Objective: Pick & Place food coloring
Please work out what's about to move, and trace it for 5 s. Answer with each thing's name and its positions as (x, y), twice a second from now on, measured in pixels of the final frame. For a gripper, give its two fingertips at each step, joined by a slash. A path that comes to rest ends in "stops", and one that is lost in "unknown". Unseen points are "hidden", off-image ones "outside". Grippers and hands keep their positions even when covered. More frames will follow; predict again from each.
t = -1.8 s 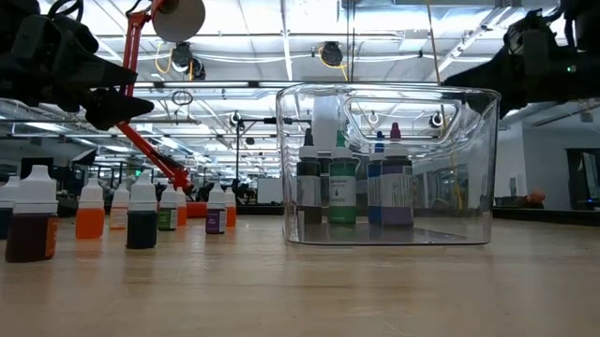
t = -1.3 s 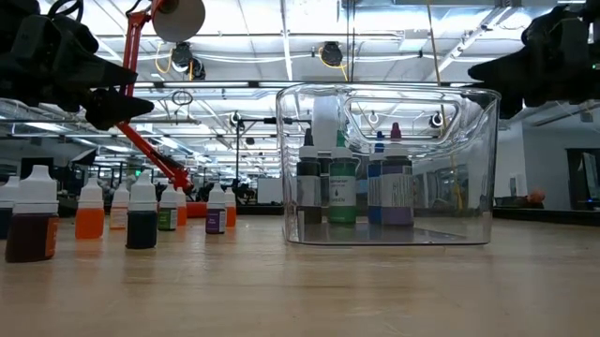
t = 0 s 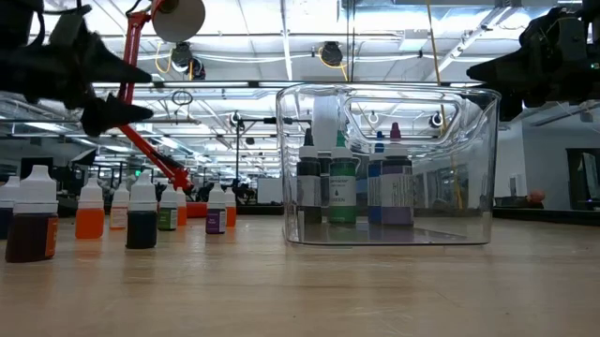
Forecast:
robot's left gripper: (159, 111)/(157, 78) (215, 102)/(229, 82) (215, 166)/(229, 167) (212, 193)/(229, 198) (214, 196)/(230, 201) (215, 200)/(229, 206) (216, 201)/(227, 205) (221, 202)/(228, 204) (222, 202)/(228, 204) (216, 209)/(223, 212) (222, 209)/(228, 212)

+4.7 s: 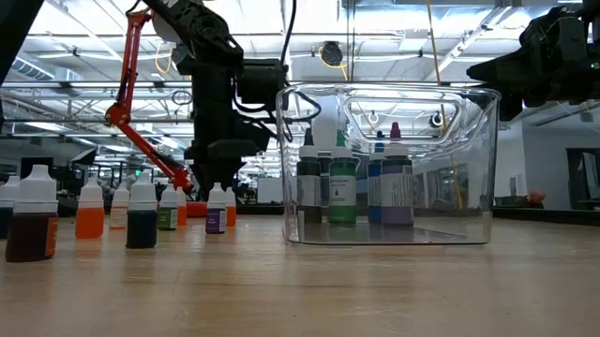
small red food coloring bottle: hidden hidden hidden hidden hidden (232, 118) (286, 27) (325, 82) (325, 168) (325, 186) (326, 188)
robot's left gripper: (216, 209)/(223, 212) (222, 209)/(228, 212) (216, 210)/(221, 212) (216, 210)/(221, 212) (218, 210)/(220, 211) (230, 150)/(233, 149) outside (330, 88)/(331, 84) (324, 171)/(325, 171) (323, 196)/(324, 197) (323, 195)/(324, 195)

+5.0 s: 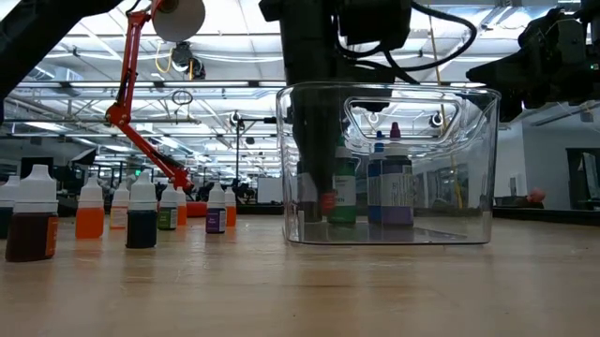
small red food coloring bottle: (326, 188) (321, 166) (332, 141) (338, 150) (325, 175) (313, 192) (307, 202) (310, 205) stops
clear plastic bin: (388, 165) (388, 165) (388, 165) (388, 165) (385, 165) (376, 165) stops
large green food coloring bottle: (342, 183) (342, 183) (342, 183) (342, 183) (339, 183) (332, 183) stops
large blue food coloring bottle: (380, 183) (380, 183) (380, 183) (380, 183) (377, 183) (369, 183) stops
large purple food coloring bottle: (397, 181) (397, 181) (397, 181) (397, 181) (393, 181) (386, 181) stops
robot's left gripper: (323, 195)/(324, 195) (319, 169)/(321, 169) (335, 143)/(337, 140) (338, 152)/(339, 149) (329, 176)/(331, 174) (305, 204)/(306, 204) (302, 206)/(306, 204) (329, 171)/(335, 165) (338, 78)/(342, 71) (276, 41)/(277, 32) (205, 39)/(203, 31)
robot's right gripper: (465, 109)/(456, 123) (465, 109)/(456, 123) (465, 109)/(456, 123) (465, 109)/(456, 123) (465, 109)/(456, 123) (465, 109)/(456, 123) (465, 109)/(456, 123) (465, 110)/(456, 123) (465, 110)/(456, 124) (464, 108)/(456, 122) (466, 62)/(456, 96)

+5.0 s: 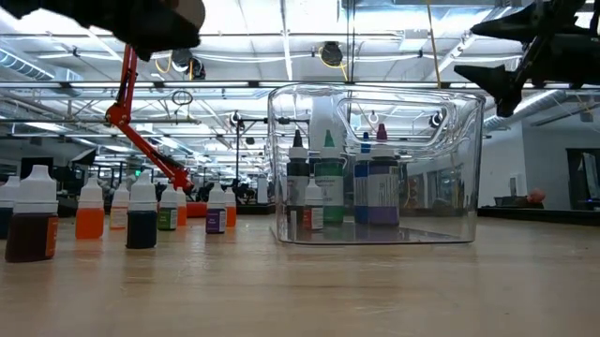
small red food coloring bottle: (313, 205) (313, 205) (313, 205) (313, 205) (313, 205) (313, 205) (313, 205) (313, 205) (313, 205) (327, 206) (341, 206)
clear plastic bin: (375, 165) (375, 165) (375, 165) (375, 165) (375, 165) (375, 165) (375, 165) (375, 165) (375, 165) (383, 166) (391, 169)
large black food coloring bottle: (298, 183) (298, 183) (298, 183) (298, 183) (298, 183) (298, 181) (309, 167) (375, 120) (399, 143) (399, 176) (396, 183)
robot's left gripper: (205, 39)/(203, 31) (171, 53)/(169, 45) (164, 70)/(162, 64) stops
robot's right gripper: (466, 62)/(456, 96) (452, 110)/(457, 138) (367, 11)/(370, 34) (291, 141)/(294, 140) (294, 167)/(299, 169) (291, 169)/(295, 171) (286, 138)/(287, 140) (370, 49)/(368, 59) (399, 136)/(396, 141) (392, 166)/(391, 167) (388, 169)/(388, 168)

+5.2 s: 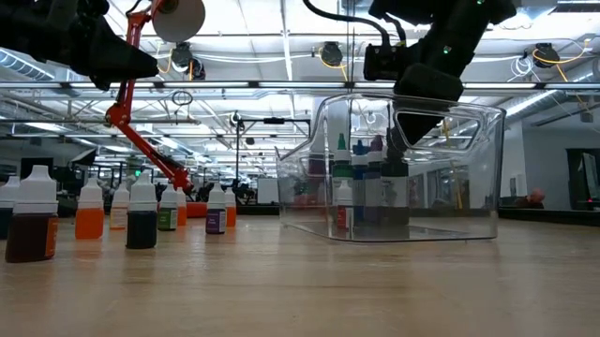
large green food coloring bottle: (342, 183) (342, 183) (342, 183) (342, 183) (342, 183) (342, 183) (348, 161) (351, 145) (343, 158) (343, 177) (343, 184)
robot's right gripper: (388, 169)/(388, 168) (385, 168)/(388, 167) (371, 148)/(376, 150) (347, 130)/(350, 131) (338, 172)/(339, 170) (333, 173)/(335, 171) (328, 146)/(327, 146) (343, 136)/(343, 134) (332, 139)/(333, 139) (335, 166)/(336, 165) (329, 168)/(333, 168)

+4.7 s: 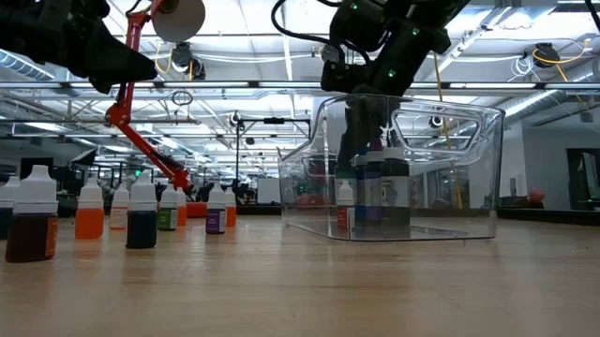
small orange food coloring bottle: (229, 208) (229, 208) (229, 208) (229, 208) (229, 208) (229, 208) (229, 208) (229, 208) (229, 208) (229, 208) (237, 174)
robot's left gripper: (163, 74)/(160, 67) (163, 74)/(160, 67) (163, 76)/(160, 69) (166, 91)/(164, 84) (170, 90)/(168, 83) (174, 75)/(173, 66) (215, 101)/(216, 96) (244, 163)/(245, 164) (233, 202)/(235, 206) (232, 206)/(234, 210) (232, 198)/(232, 199)
robot's right gripper: (337, 171)/(338, 170) (326, 159)/(333, 159) (377, 68)/(377, 85) (464, 53)/(447, 74) (483, 76)/(466, 93) (480, 103)/(464, 115) (477, 84)/(462, 99) (477, 76)/(462, 93) stops

